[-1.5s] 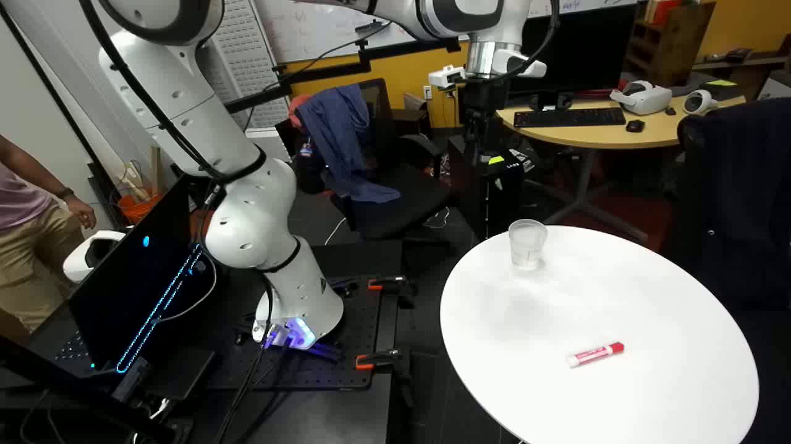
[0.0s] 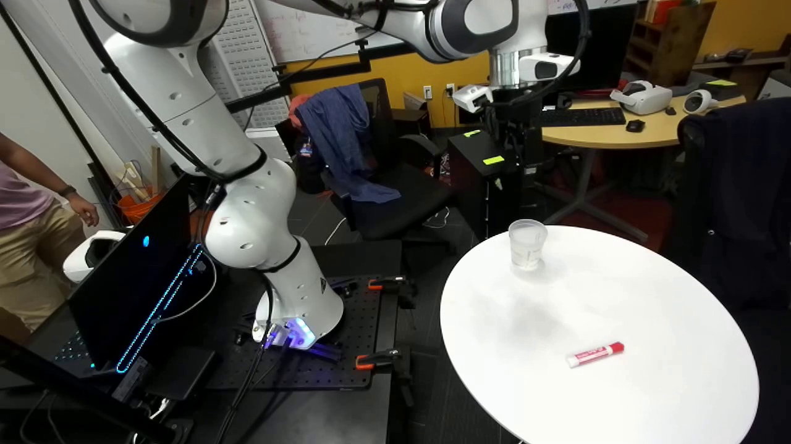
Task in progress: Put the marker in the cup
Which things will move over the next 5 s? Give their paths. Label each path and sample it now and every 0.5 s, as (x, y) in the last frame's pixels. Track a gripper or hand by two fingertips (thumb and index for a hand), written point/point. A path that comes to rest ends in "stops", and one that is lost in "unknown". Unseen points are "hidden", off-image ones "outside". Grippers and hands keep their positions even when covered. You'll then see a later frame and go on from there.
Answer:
gripper: (530, 185)/(513, 171) (564, 214)/(545, 195) (592, 240)/(566, 218) (597, 262)/(566, 233) (592, 288)/(564, 255) (597, 312)/(571, 275) (602, 324)/(577, 286) (603, 324)/(578, 286) (606, 334)/(580, 295) (622, 355)/(594, 314) (628, 367)/(601, 325)

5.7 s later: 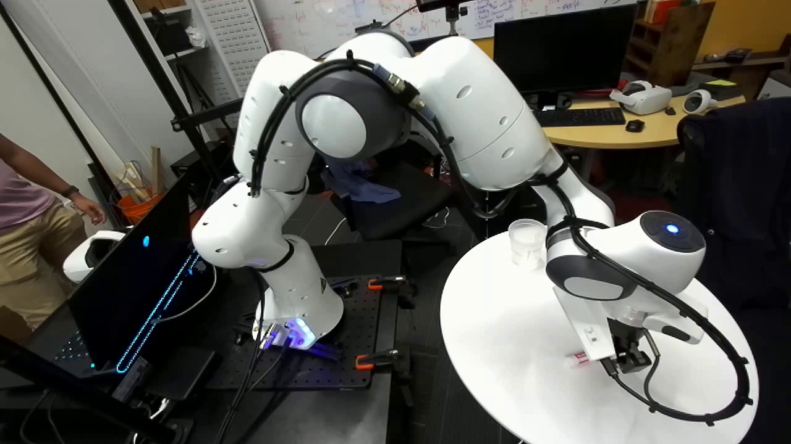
red and white marker: (596, 354) (596, 354) (596, 353) (597, 353) (606, 343) (615, 322) (618, 309) (620, 300) (598, 284) (560, 256) (554, 247)
person's hand: (89, 218)/(98, 223) (90, 218)/(99, 223) (91, 218)/(99, 223) (91, 218)/(100, 223) (90, 219)/(99, 224) (88, 220)/(97, 224) (78, 220)/(86, 226) (67, 220)/(76, 225) (77, 214)/(86, 220) stops
gripper: (616, 367)/(597, 335) (613, 366)/(597, 338) (606, 365)/(592, 340) (603, 357)/(598, 348) (612, 349)/(606, 340) (620, 326)/(615, 318) (627, 312)/(621, 305) (636, 306)/(629, 300) (603, 286)/(597, 282) (568, 258)/(563, 256) (551, 240)/(546, 240)

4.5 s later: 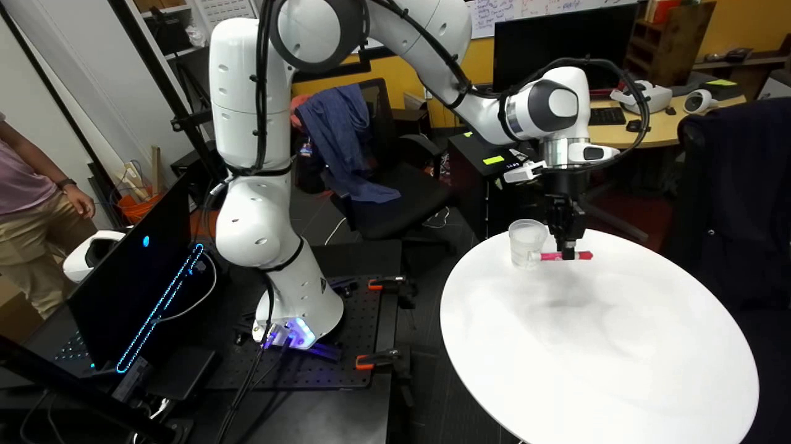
red and white marker: (560, 257) (555, 247) (550, 238) (544, 229) (533, 221) (526, 218) (525, 221) (523, 225) (520, 237) (521, 253) (520, 253)
gripper: (569, 259)/(564, 257) (552, 241)/(547, 241) (549, 230)/(543, 231) (553, 233)/(547, 233) (540, 226)/(533, 226) (532, 222)/(524, 222) (532, 225)/(524, 225) (530, 229)/(522, 228) (530, 231)/(512, 228) (542, 225)/(508, 220) (555, 217)/(520, 212)

